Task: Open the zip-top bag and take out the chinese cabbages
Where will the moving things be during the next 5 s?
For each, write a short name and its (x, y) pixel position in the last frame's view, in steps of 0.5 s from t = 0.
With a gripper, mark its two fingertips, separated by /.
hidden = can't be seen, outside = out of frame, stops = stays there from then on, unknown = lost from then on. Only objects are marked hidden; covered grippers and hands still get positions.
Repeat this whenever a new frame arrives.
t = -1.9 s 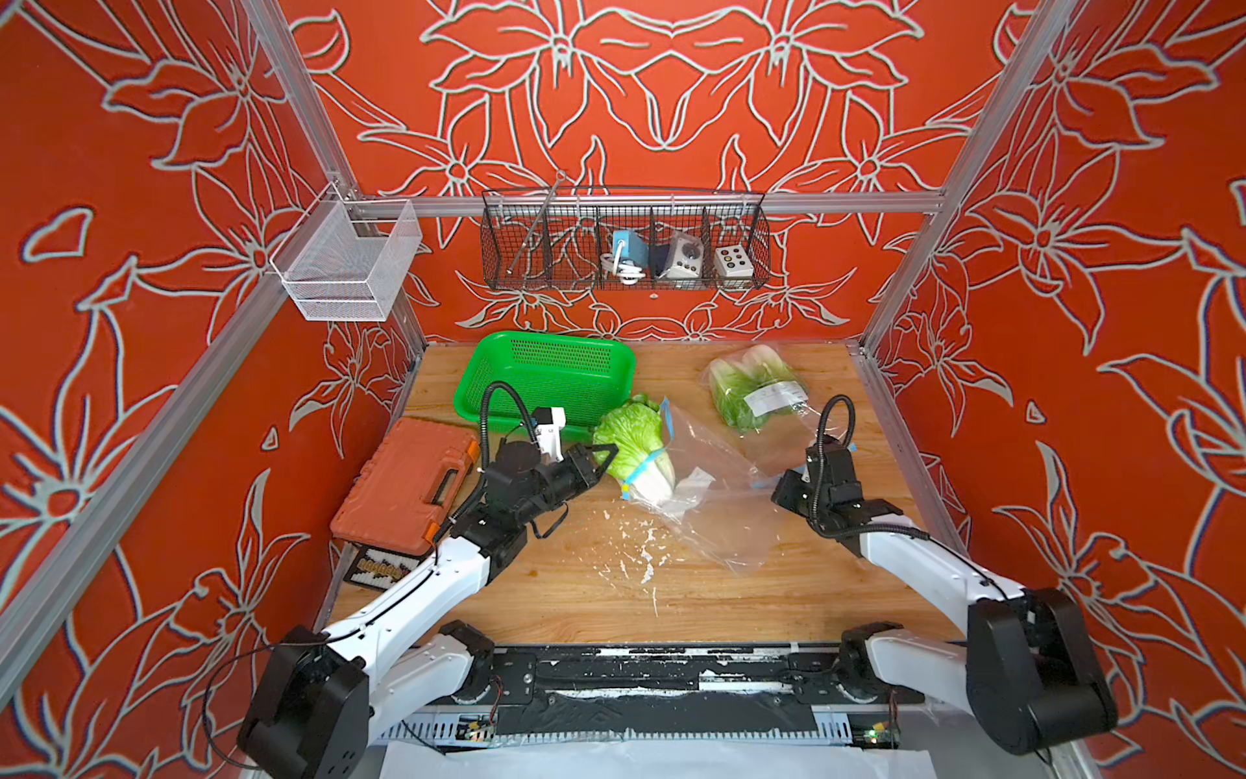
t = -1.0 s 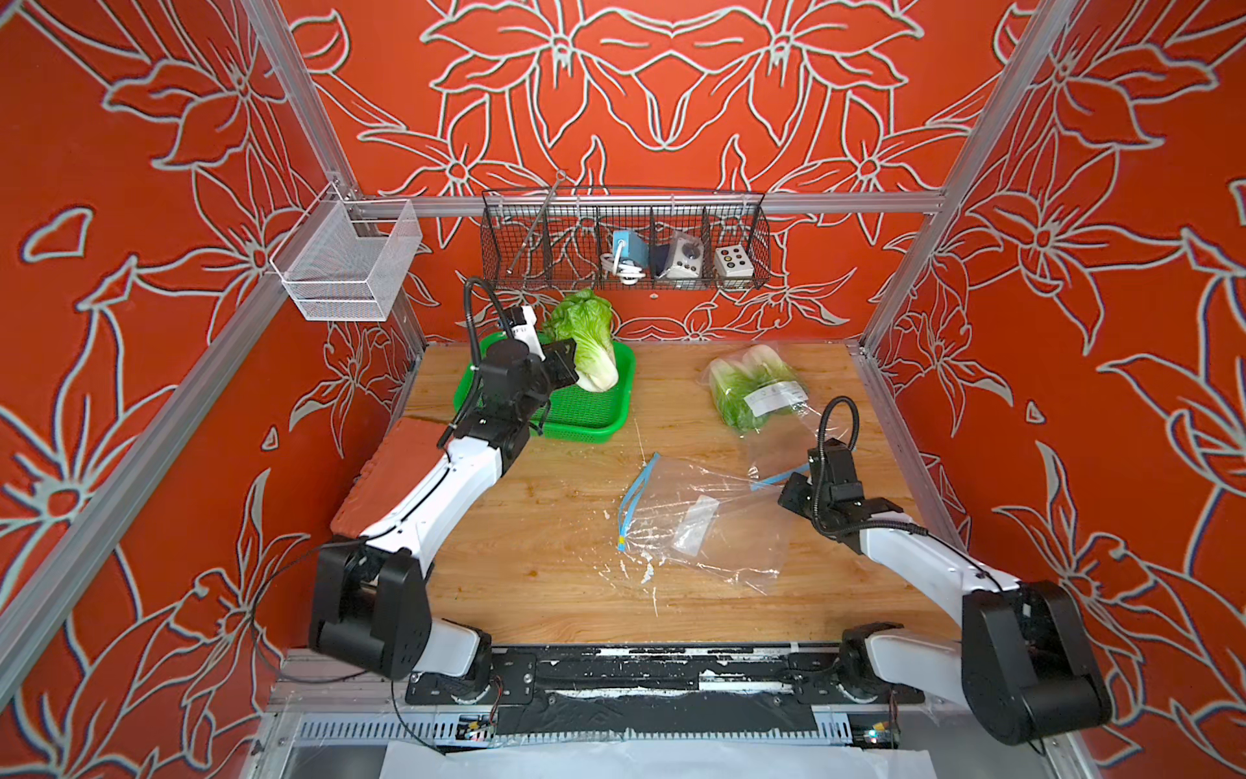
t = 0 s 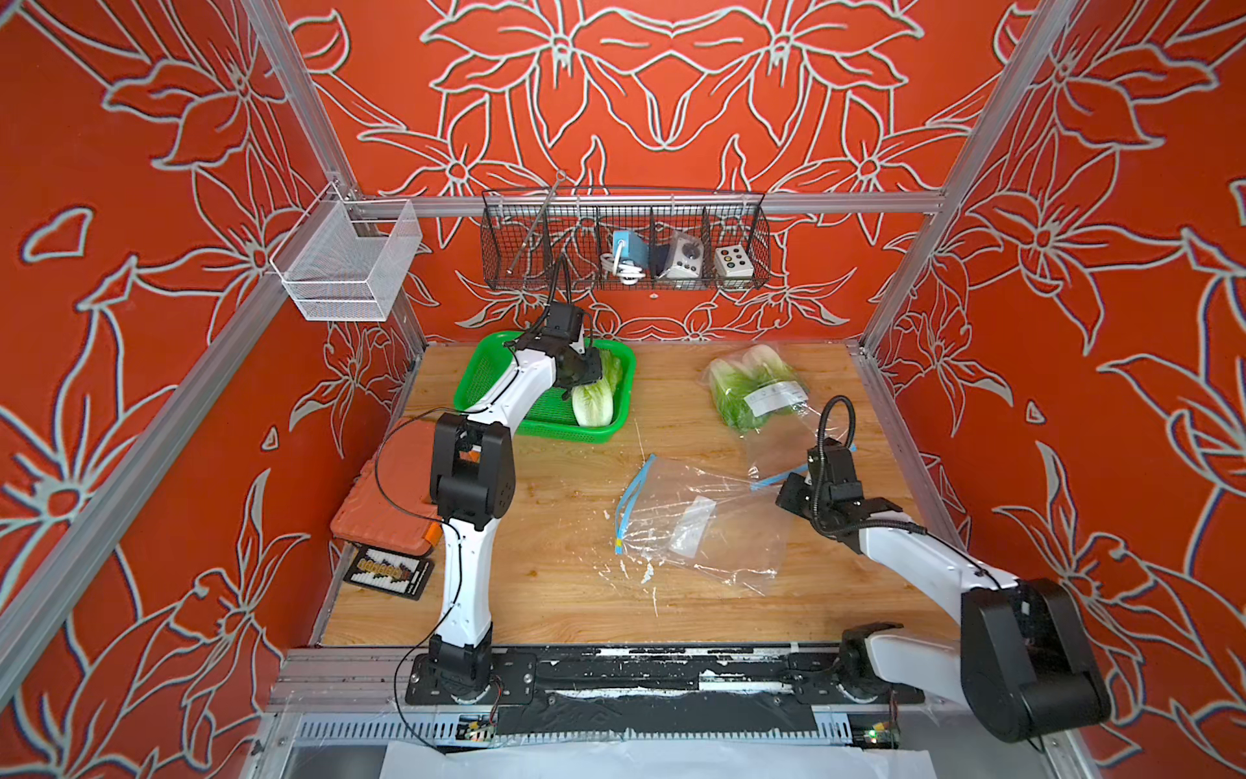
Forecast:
clear zip-top bag: (701, 520) (698, 521) (691, 516) (654, 519) (590, 511) (558, 505) (549, 504) stops
robot's left gripper: (589, 374)/(596, 373) (580, 375)/(608, 369) (555, 379)/(598, 371) (546, 406)/(592, 400) (549, 418)/(594, 414) (549, 420)/(595, 416) (599, 418)/(645, 434) (625, 430)/(666, 462) (631, 438)/(668, 475) (644, 446)/(673, 490) (651, 446)/(681, 496)
robot's right gripper: (790, 492)/(791, 492) (788, 492)/(788, 492) (775, 450)/(775, 450) (735, 471)/(735, 471) (674, 473)/(674, 473) (640, 440)/(663, 454) (790, 441)/(813, 468) (799, 465)/(814, 493) (781, 466)/(782, 466) (769, 417)/(769, 418) (763, 398)/(763, 398)

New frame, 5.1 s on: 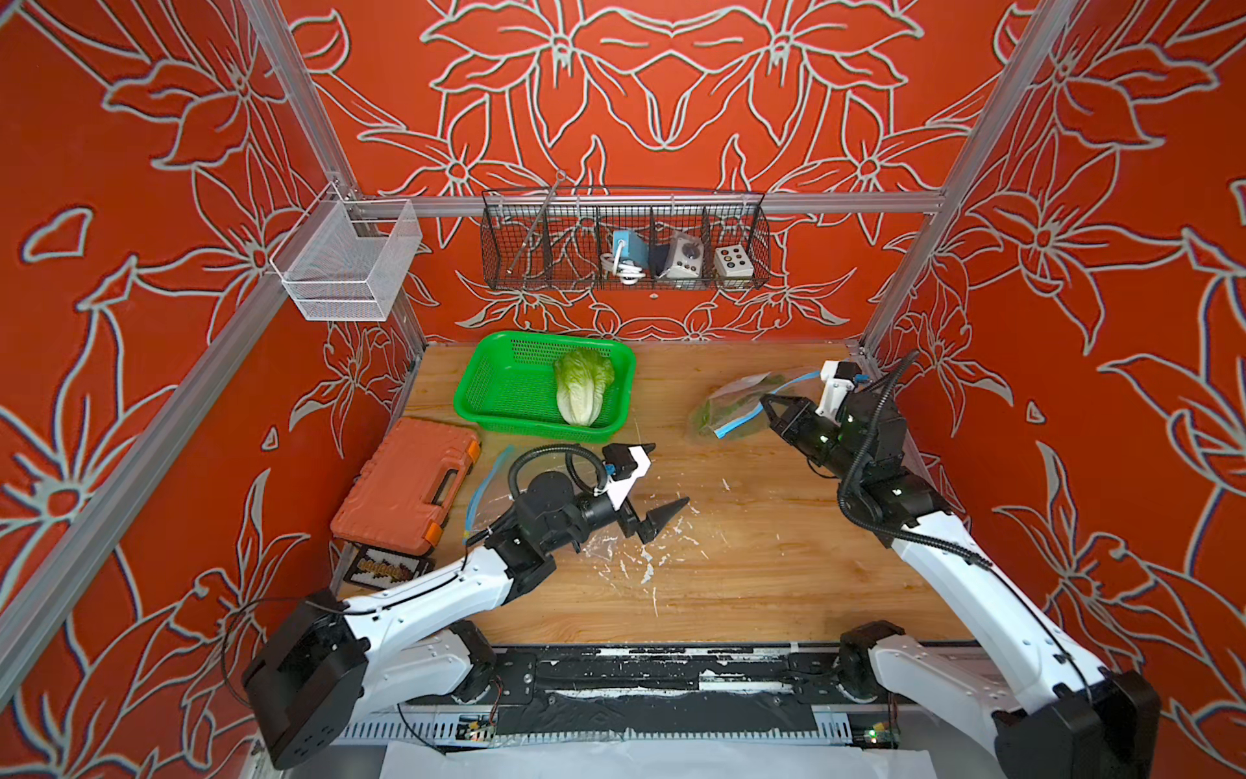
clear zip-top bag: (750, 405) (744, 425) (738, 442) (726, 438) (713, 435) (705, 434) (703, 442) (692, 451) stops
chinese cabbage: (759, 403) (753, 426) (747, 446) (739, 448) (731, 450) (728, 450) (730, 454) (717, 457) (718, 459) stops
chinese cabbage: (718, 415) (717, 446) (714, 473) (698, 471) (682, 469) (678, 466) (679, 465) (669, 473) stops
robot's left gripper: (659, 451)/(688, 500) (689, 431)/(721, 476) (717, 440)/(721, 445) (700, 434)/(701, 435) (680, 435)/(680, 436) (670, 432)/(672, 436) (637, 383)/(661, 421) (688, 373)/(704, 424) (710, 416)/(712, 423) (700, 415)/(700, 415) (701, 419)/(701, 419)
robot's right gripper: (762, 398)/(762, 398) (742, 387)/(742, 387) (735, 385)/(739, 388) (781, 382)/(813, 394) (751, 398)/(775, 398) (748, 396)/(750, 395) (744, 404)/(744, 404) (717, 420)/(717, 420) (717, 421)/(717, 421) (723, 424)/(737, 408) (726, 408)/(730, 395)

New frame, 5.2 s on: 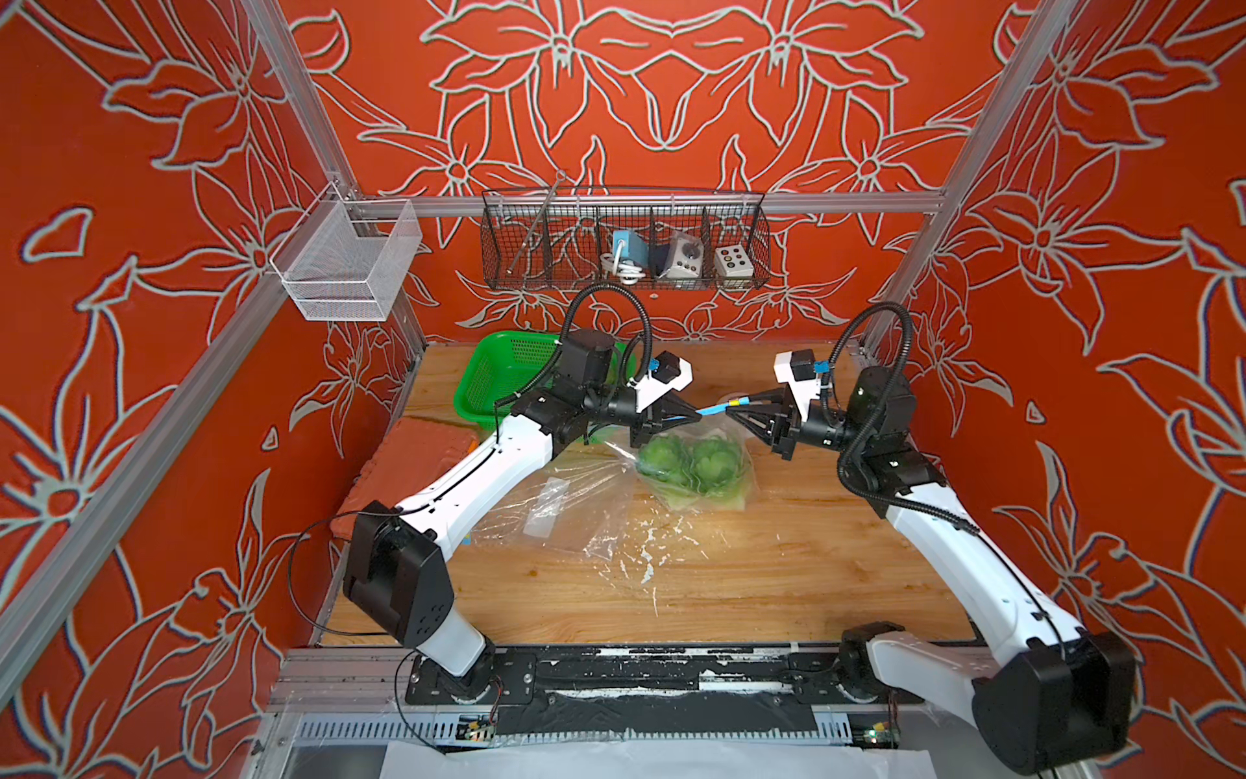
clear zip-top bag: (691, 456) (691, 458) (691, 460) (691, 462) (691, 462) (691, 462) (693, 460) (699, 452) (708, 440) (709, 432) (706, 428)
chinese cabbage: (718, 469) (718, 472) (717, 473) (716, 475) (716, 475) (716, 475) (719, 474) (730, 464) (738, 449) (739, 440) (733, 436)
chinese cabbage: (666, 467) (666, 466) (666, 466) (666, 467) (666, 467) (666, 467) (669, 466) (674, 467) (687, 464) stops
robot's left gripper: (701, 418)/(701, 419) (701, 414)/(701, 415) (706, 397)/(709, 427) (739, 410)/(739, 426) (739, 421)/(739, 424) (737, 421)/(736, 422) (721, 416)/(721, 417) (696, 416)/(696, 417) (663, 422)/(663, 423) (640, 435)/(640, 435) (642, 438)/(642, 439)
robot's right gripper: (726, 411)/(728, 405) (727, 417)/(727, 416) (726, 421)/(726, 420) (724, 428)/(724, 428) (724, 428)/(724, 428) (725, 428)/(725, 428) (727, 419)/(727, 419) (744, 395)/(744, 395) (753, 373)/(753, 373) (754, 364)/(754, 364) (760, 353)/(782, 352)

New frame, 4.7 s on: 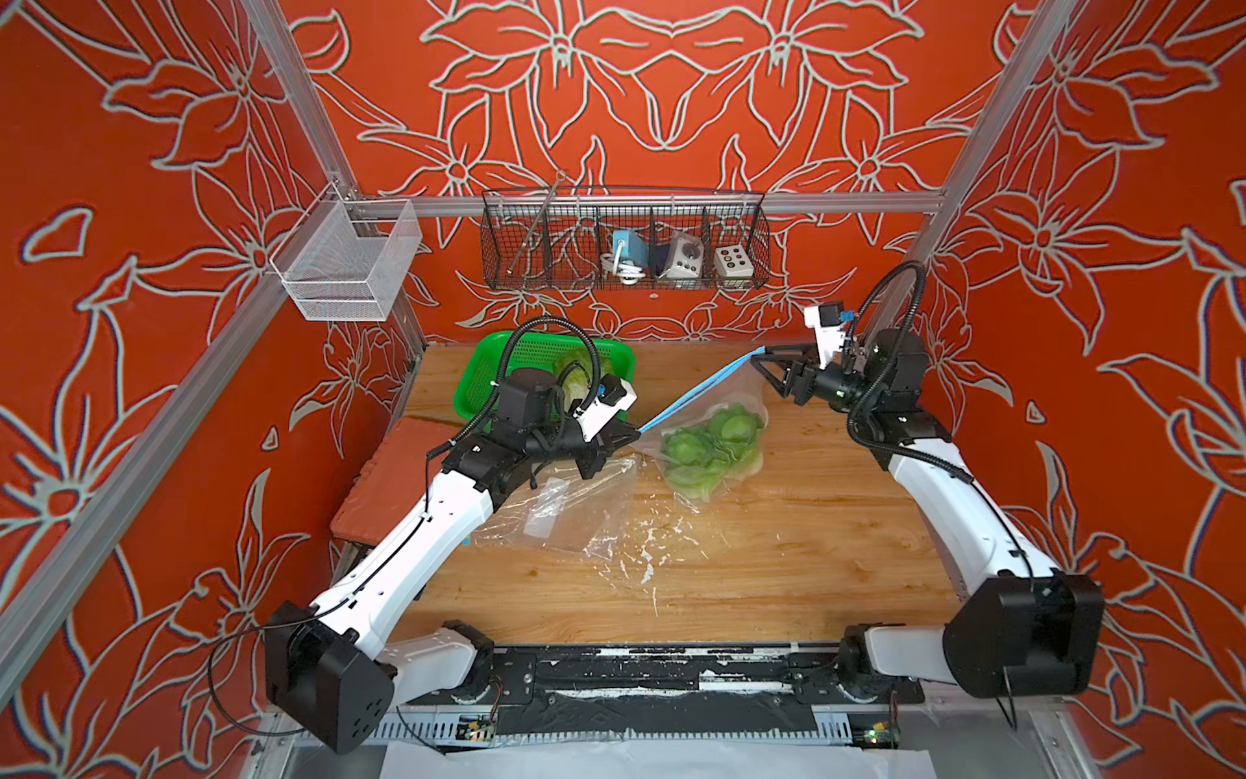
clear zip-top bag: (707, 430) (705, 427) (705, 430) (706, 433) (707, 436) (708, 441) (711, 446) (730, 438) (740, 448) (725, 465) (724, 472)
chinese cabbage: (736, 438) (730, 434) (729, 437) (729, 439) (728, 442) (727, 451) (726, 458) (732, 454) (753, 454) (739, 464) (737, 468)
chinese cabbage: (689, 460) (685, 460) (687, 461) (689, 462) (691, 464) (695, 469) (699, 473) (713, 477) (750, 487) (739, 499) (739, 500)
robot's left gripper: (638, 434)/(638, 435) (644, 435)/(645, 435) (647, 436)/(648, 437) (649, 439)/(649, 440) (645, 425)/(659, 452) (674, 376)/(699, 398) (712, 401)/(713, 402) (724, 403)/(724, 403) (686, 410)/(686, 410) (658, 417)/(672, 419) (692, 438)/(697, 438)
robot's right gripper: (752, 359)/(764, 351) (735, 374)/(757, 376) (698, 391)/(728, 398) (704, 398)/(717, 401) (713, 399)/(713, 399) (716, 410)/(716, 410) (730, 416)/(730, 416) (780, 400)/(780, 400) (755, 393)/(755, 393) (714, 422)/(714, 422) (706, 425)/(707, 425)

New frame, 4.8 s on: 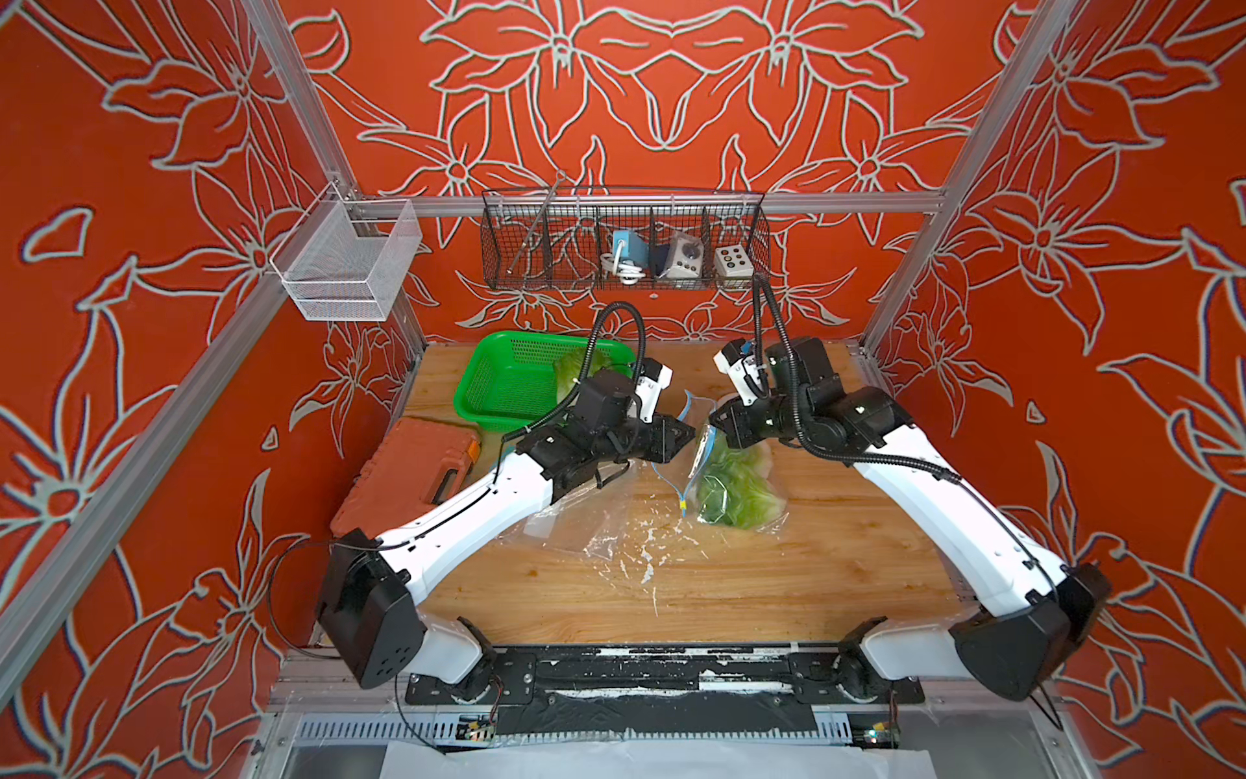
clear zip-top bag: (726, 469) (721, 475) (714, 481) (708, 486) (704, 487) (700, 484) (697, 478) stops
chinese cabbage: (738, 467) (735, 468) (731, 469) (725, 466) (719, 462) (714, 458) stops
robot's left gripper: (689, 432)/(695, 433) (690, 438)/(693, 438) (693, 453)/(697, 453) (685, 471)/(688, 471) (679, 474)/(685, 473) (682, 472)/(693, 468) (695, 460)/(701, 458) (706, 465)/(709, 464) (702, 467)/(702, 467) stops
robot's right gripper: (710, 420)/(710, 420) (702, 426)/(702, 426) (688, 430)/(688, 430) (740, 430)/(760, 434) (740, 450)/(760, 461) (736, 453)/(749, 462) (732, 454)/(745, 463) (728, 455)/(741, 465) (755, 451)/(781, 472) (746, 474)/(767, 500) (747, 485)/(766, 519)

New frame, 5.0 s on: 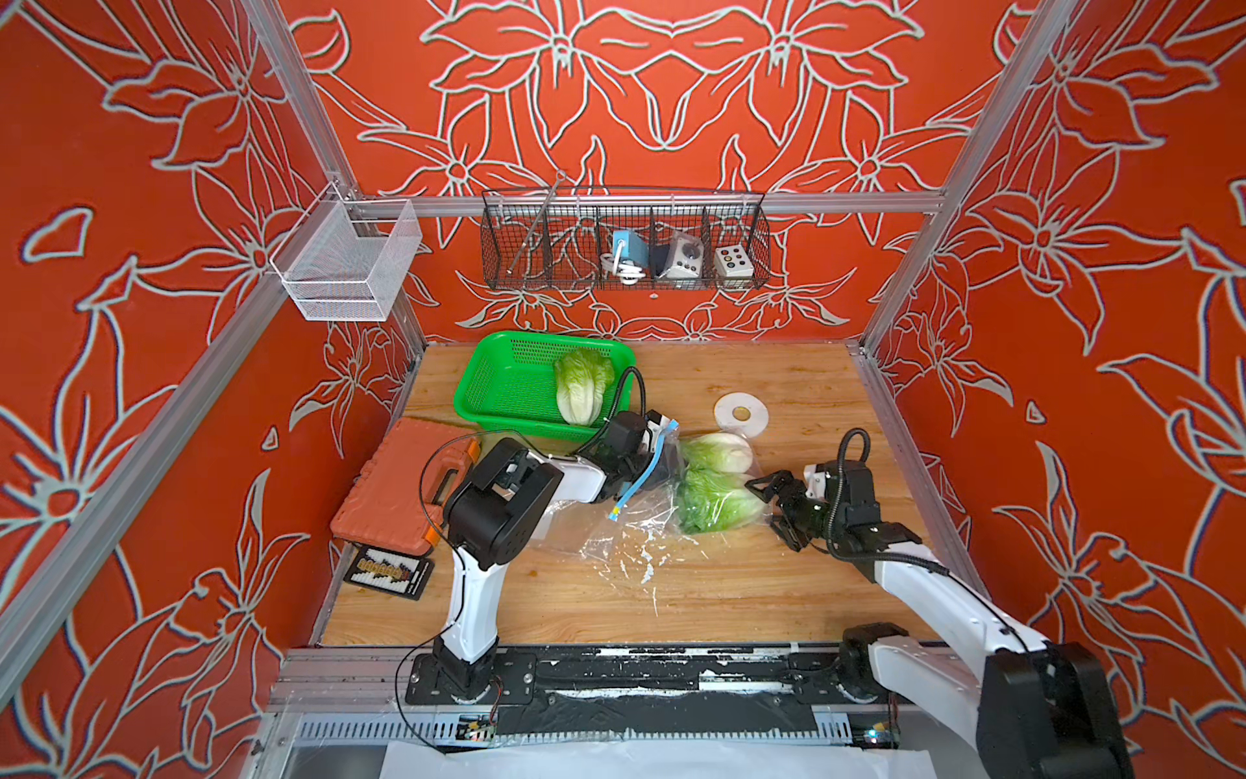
clear zip-top bag: (689, 481) (689, 480) (684, 475) (675, 470) (673, 471) (671, 471) (681, 473) (698, 476) (720, 478) (741, 476) (748, 473)
chinese cabbage: (711, 454) (711, 454) (700, 451) (684, 447) (682, 449) (685, 450) (689, 454) (696, 458) (690, 462) (666, 457) (623, 419)
chinese cabbage: (718, 502) (718, 500) (711, 495) (700, 490) (698, 493) (694, 495) (700, 495) (715, 494) (739, 490) (762, 486) (771, 485)
robot's left gripper: (695, 471)/(695, 471) (697, 470)/(697, 470) (699, 463)/(699, 463) (677, 449)/(677, 449) (672, 465)/(673, 464) (673, 464)/(674, 464) (675, 464)/(675, 464) (684, 459)/(684, 459) (674, 457)/(674, 457) (661, 446)/(661, 446) (632, 411)/(632, 411)
robot's right gripper: (747, 485)/(766, 519) (743, 484)/(748, 502) (766, 482)/(769, 491) (792, 474)/(800, 497) (737, 473)/(751, 511) (729, 481)/(731, 486) (739, 480)/(739, 481) (768, 474)/(768, 474) (793, 468)/(793, 468) (834, 481)/(834, 481) (839, 481)/(839, 481)

